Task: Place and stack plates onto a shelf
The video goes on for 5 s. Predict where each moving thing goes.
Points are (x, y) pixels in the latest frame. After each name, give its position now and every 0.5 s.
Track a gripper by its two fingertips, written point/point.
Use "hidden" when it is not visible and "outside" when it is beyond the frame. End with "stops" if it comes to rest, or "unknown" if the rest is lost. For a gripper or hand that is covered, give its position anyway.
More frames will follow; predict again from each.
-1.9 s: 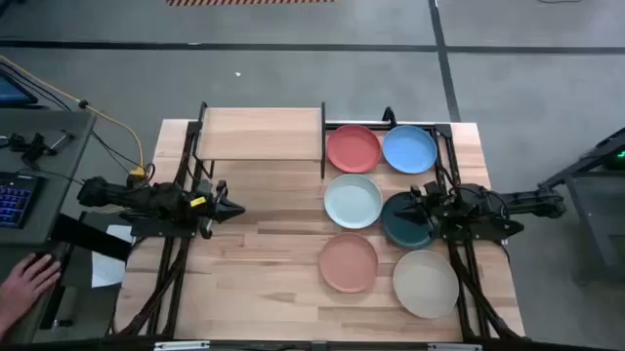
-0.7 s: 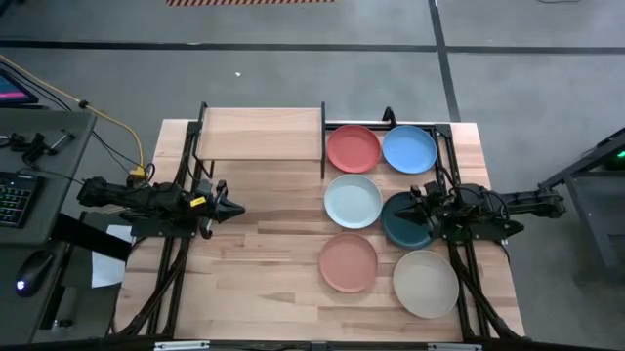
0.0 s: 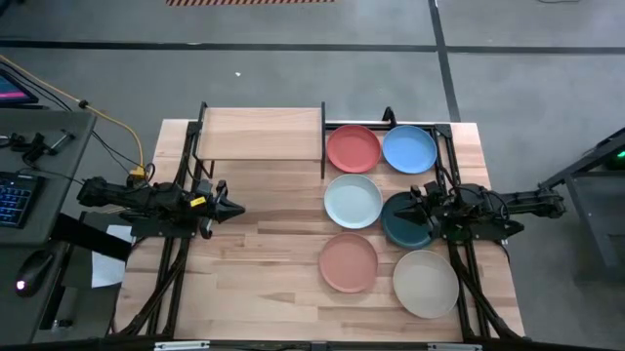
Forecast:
robot's right gripper: (393, 214)/(393, 214) (393, 214)/(393, 214) (393, 214)/(393, 214) (393, 214)/(393, 214) (393, 214)/(393, 214) (394, 199)/(394, 199) (408, 157)/(408, 157) (400, 152)/(409, 156) (411, 166)/(419, 172) (414, 170)/(418, 178) (420, 166)/(422, 172)

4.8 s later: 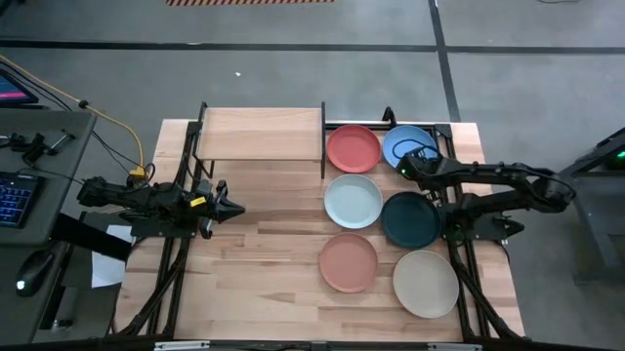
blue plate: (409, 149) (409, 150) (410, 150) (410, 151) (407, 146) (403, 141) (390, 122) (347, 103) (297, 118) (288, 127) (290, 129)
robot's right gripper: (417, 168)/(421, 176) (423, 167)/(424, 171) (426, 171)/(426, 171) (425, 170)/(427, 173) (421, 167)/(425, 173) (421, 167)/(422, 167) (419, 137)/(419, 137) (371, 101)/(371, 101) (318, 111)/(318, 111) (312, 117)/(312, 117) (313, 119)/(313, 119)

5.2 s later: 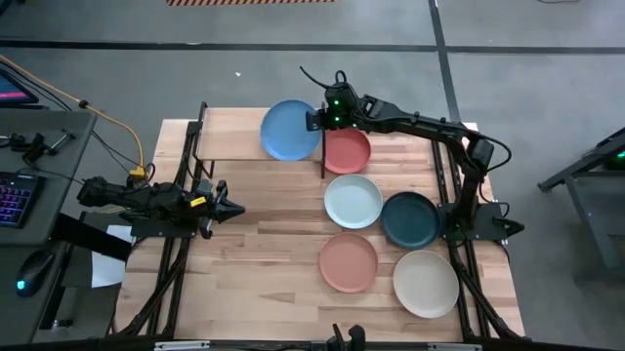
robot's left gripper: (244, 211)/(244, 211) (244, 211)/(244, 211) (244, 211)/(244, 211) (244, 211)/(244, 211) (244, 211)/(244, 211) (244, 211)/(244, 211) (230, 179)/(230, 180) (219, 155)/(219, 155) (240, 143)/(242, 145) (248, 137)/(250, 140) (255, 134)/(258, 137)
robot's right gripper: (313, 118)/(314, 118) (322, 111)/(328, 110) (364, 134)/(369, 131) (373, 150)/(376, 146) (374, 144)/(377, 140) (375, 141)/(376, 138) (373, 145)/(375, 142) (372, 149)/(373, 146) (373, 147)/(374, 144) (364, 143)/(367, 142) (370, 140)/(375, 140)

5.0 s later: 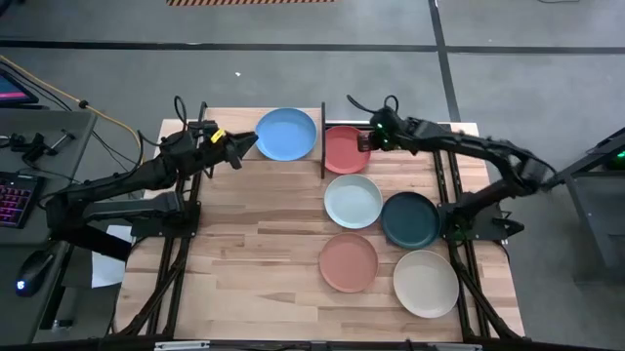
red plate: (344, 149) (344, 149) (346, 149) (349, 149) (367, 137) (358, 116) (321, 112) (287, 124) (286, 131) stops
robot's left gripper: (255, 134)/(258, 137) (254, 134)/(257, 138) (252, 131)/(255, 134) (250, 125)/(252, 128) (244, 113)/(247, 117) (243, 113)/(247, 117) (240, 108)/(245, 112) (243, 103)/(248, 108) (248, 106)/(253, 111) (247, 108)/(252, 113) (250, 123)/(250, 124)
robot's right gripper: (370, 140)/(375, 140) (366, 151)/(375, 152) (363, 159)/(372, 161) (369, 159)/(372, 160) (390, 146)/(390, 146) (391, 111)/(391, 111) (354, 103)/(354, 103) (314, 113)/(314, 113) (313, 120)/(313, 120) (317, 114)/(327, 111) (369, 118)/(374, 115)

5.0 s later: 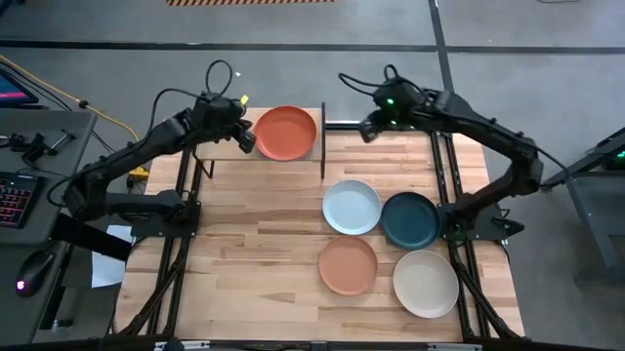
pale blue plate: (352, 207) (352, 207) (352, 207) (352, 207) (352, 207) (352, 207) (352, 207) (352, 207) (352, 207) (340, 200) (306, 146)
robot's left gripper: (250, 123)/(250, 124) (248, 137)/(248, 137) (256, 133)/(256, 133) (250, 123)/(250, 123) (248, 110)/(248, 110) (249, 117)/(249, 117) (261, 120)/(261, 120) (268, 124)/(268, 124) (262, 112)/(264, 115) (253, 101)/(257, 110) (231, 83)/(237, 96)
robot's right gripper: (369, 118)/(374, 115) (392, 122)/(392, 122) (392, 122)/(392, 122) (395, 126)/(395, 126) (382, 182)/(382, 182) (369, 184)/(374, 179) (363, 191)/(369, 182) (367, 194)/(367, 194) (373, 190)/(373, 190) (361, 187)/(361, 187) (333, 124)/(333, 124)

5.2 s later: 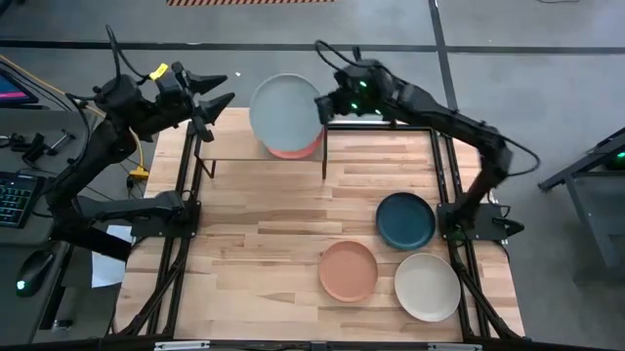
pale blue plate: (286, 112) (248, 111) (248, 114) (249, 116) (249, 119) (229, 118) (230, 124) (232, 128) (230, 132) stops
robot's left gripper: (227, 78)/(234, 93) (223, 84)/(233, 96) (197, 102)/(212, 106) (213, 108)/(227, 110) (220, 109)/(221, 109) (197, 110)/(198, 110) (204, 123)/(205, 123) (203, 124)/(205, 124) (199, 123)/(204, 123) (204, 109)/(213, 110) (213, 129)/(218, 130)
robot's right gripper: (316, 101)/(316, 101) (278, 107)/(278, 107) (277, 108)/(277, 108) (277, 111)/(277, 111) (276, 113)/(276, 113) (300, 96)/(306, 95) (335, 102)/(343, 97) (335, 116)/(342, 109) (334, 118)/(341, 111) (329, 124)/(335, 115) (349, 153)/(355, 145)

